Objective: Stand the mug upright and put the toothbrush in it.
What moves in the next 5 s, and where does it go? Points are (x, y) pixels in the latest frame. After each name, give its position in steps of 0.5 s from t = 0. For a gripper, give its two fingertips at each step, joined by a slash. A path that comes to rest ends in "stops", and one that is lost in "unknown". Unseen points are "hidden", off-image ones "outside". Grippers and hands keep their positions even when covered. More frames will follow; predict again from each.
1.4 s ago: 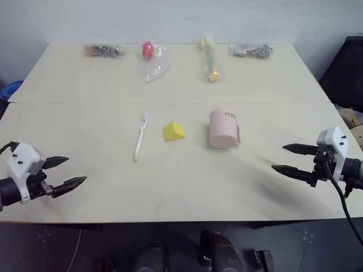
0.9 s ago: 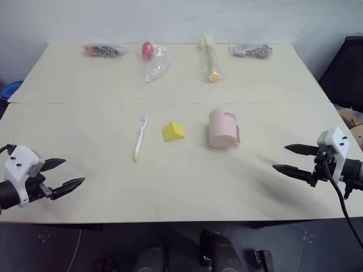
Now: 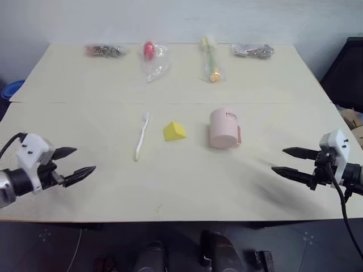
yellow triangular block: (174, 131) (178, 131) (179, 131) (182, 131) (183, 130) (185, 130) (186, 130) (164, 131) (68, 135) (52, 148) hidden
pink mug: (224, 129) (228, 129) (228, 129) (230, 129) (232, 129) (233, 129) (234, 129) (233, 129) (227, 129) (228, 129) (221, 129)
white toothbrush: (141, 137) (145, 135) (145, 135) (147, 135) (148, 134) (149, 134) (150, 133) (149, 134) (145, 135) (146, 135) (142, 135)
left gripper: (78, 149)/(96, 167) (150, 112)/(158, 133) (174, 121)/(179, 136) (173, 125)/(175, 132) (162, 109)/(166, 120) (180, 117)/(185, 136) (184, 121)/(189, 141) (160, 126)/(166, 138) (66, 136)/(74, 137) (44, 137)/(62, 138) (99, 132)/(111, 147)
right gripper: (282, 150)/(271, 168) (253, 146)/(249, 172) (243, 138)/(235, 165) (239, 129)/(229, 155) (234, 126)/(226, 151) (240, 131)/(229, 156) (244, 131)/(231, 155) (240, 131)/(227, 155) (222, 132)/(215, 158) (221, 131)/(215, 153) (224, 133)/(220, 147)

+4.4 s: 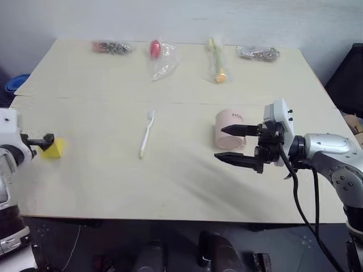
yellow triangular block: (52, 148) hidden hidden hidden (37, 160) hidden hidden (54, 148) stops
pink mug: (230, 129) (223, 129) (216, 129) (197, 120) (179, 123) (176, 133) (179, 137) (186, 137) stops
white toothbrush: (147, 134) (143, 135) (139, 136) (136, 138) (136, 138) (137, 137) (140, 136) (147, 135) (148, 134) (149, 125) (169, 104)
left gripper: (33, 138)/(52, 136) (88, 133)/(101, 145) (143, 128)/(150, 154) (157, 124)/(164, 152) (142, 118)/(153, 145) (137, 121)/(148, 146) (97, 134)/(113, 155) (61, 135)/(83, 148) (117, 127)/(127, 134) (152, 112)/(154, 118) (172, 89)/(175, 96)
right gripper: (221, 130)/(214, 155) (223, 132)/(219, 148) (226, 134)/(225, 141) (211, 119)/(212, 123) (196, 115)/(194, 117) (204, 122)/(193, 130) (226, 127)/(212, 147) (240, 125)/(234, 152) (237, 117)/(231, 148) (235, 112)/(228, 145) (237, 110)/(228, 141)

